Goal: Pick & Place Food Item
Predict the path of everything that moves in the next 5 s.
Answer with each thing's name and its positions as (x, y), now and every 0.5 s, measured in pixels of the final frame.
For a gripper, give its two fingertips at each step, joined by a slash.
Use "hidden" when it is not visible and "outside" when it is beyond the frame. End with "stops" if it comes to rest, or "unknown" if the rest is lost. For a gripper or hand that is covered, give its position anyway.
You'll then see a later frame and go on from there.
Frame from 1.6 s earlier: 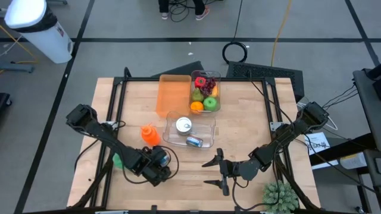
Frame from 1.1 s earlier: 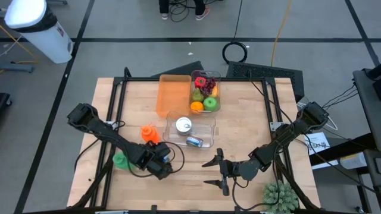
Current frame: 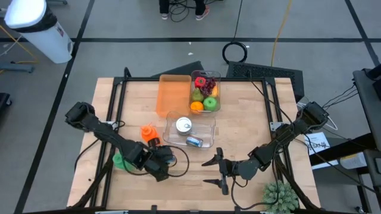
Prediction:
blue and red tin can: (168, 159) (181, 148) (193, 136) (202, 127) stops
robot's left gripper: (168, 154)/(170, 162) (194, 128)/(196, 136) (201, 125)/(203, 132) (201, 124)/(204, 133) (185, 119)/(187, 132) (150, 121)/(154, 133) (144, 125)/(148, 136) (145, 124)/(149, 133) (145, 124)/(149, 133) (139, 122)/(145, 132) (143, 126)/(148, 134)

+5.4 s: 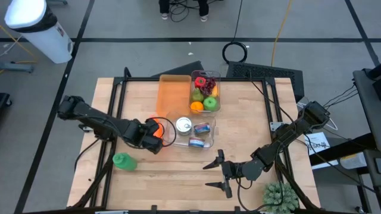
orange bottle: (156, 130) (156, 126) (155, 123) (147, 118) (149, 116) (149, 115) (149, 117) (147, 117) (150, 109) (159, 91) (168, 75)
robot's left gripper: (148, 132)/(154, 138) (137, 128)/(146, 134) (140, 123)/(149, 129) (133, 119)/(141, 122) (135, 121)/(140, 123) (137, 122)/(138, 122) (139, 122)/(140, 123) (144, 115)/(144, 115) (148, 98)/(148, 98) (160, 82)/(160, 82) (175, 67)/(175, 67)
robot's right gripper: (204, 184)/(202, 169) (204, 184)/(202, 169) (204, 184)/(202, 169) (204, 184)/(202, 169) (204, 184)/(202, 169) (204, 184)/(202, 169) (204, 184)/(202, 169) (204, 183)/(202, 169) (204, 183)/(202, 169) (201, 178)/(200, 163) (197, 161)/(198, 147)

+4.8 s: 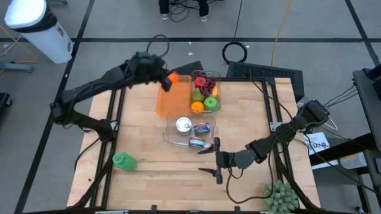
orange bottle: (167, 75) (171, 73) (175, 81) (178, 86) (181, 88) (183, 90) (183, 92) (182, 94) stops
robot's left gripper: (171, 72)/(171, 72) (176, 67)/(176, 67) (174, 65)/(174, 65) (182, 71)/(182, 71) (186, 76)/(186, 76) (191, 81)/(191, 81) (193, 84)/(193, 84) (194, 84)/(196, 90) (178, 77)/(181, 84) (156, 103)/(158, 109) (129, 125)/(136, 130)
robot's right gripper: (197, 168)/(197, 154) (197, 156)/(198, 142) (196, 150)/(198, 136) stops

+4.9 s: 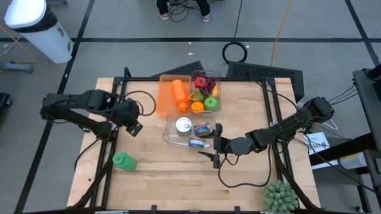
green bottle: (124, 161) (124, 161) (124, 161) (129, 165) (139, 167) (151, 168) (154, 165) (157, 159) (157, 157) (154, 160) (154, 163)
robot's left gripper: (131, 122)/(136, 127) (122, 137)/(132, 142) (115, 150)/(126, 156) (113, 154)/(125, 159) (111, 154)/(123, 160) (142, 160)/(146, 172) (151, 158)/(152, 170) (155, 154)/(157, 162) (155, 151)/(156, 152) (157, 151)/(160, 162) (158, 153)/(164, 166)

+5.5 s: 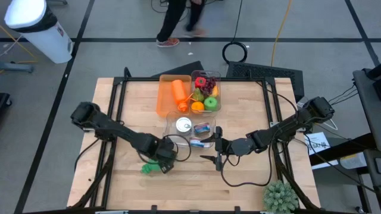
green bottle: (158, 165) (162, 119) (168, 87) (170, 87) (170, 95) (170, 95) (170, 95) (167, 96) stops
robot's left gripper: (160, 154)/(165, 160) (162, 117)/(167, 120) (163, 76)/(168, 75) (164, 86)/(170, 86) (165, 90)/(174, 91) (167, 90)/(176, 90) (174, 84)/(179, 90) (160, 98)/(160, 109) (151, 108)/(152, 120) (149, 113)/(148, 124) (150, 117)/(150, 128)
robot's right gripper: (199, 155)/(200, 142) (199, 155)/(200, 142) (199, 155)/(199, 142) (199, 155)/(199, 142) (199, 155)/(199, 142) (199, 155)/(199, 142) (199, 155)/(200, 142) (212, 151)/(212, 137) (229, 140)/(228, 128) (239, 130)/(239, 118) (241, 127)/(242, 116)

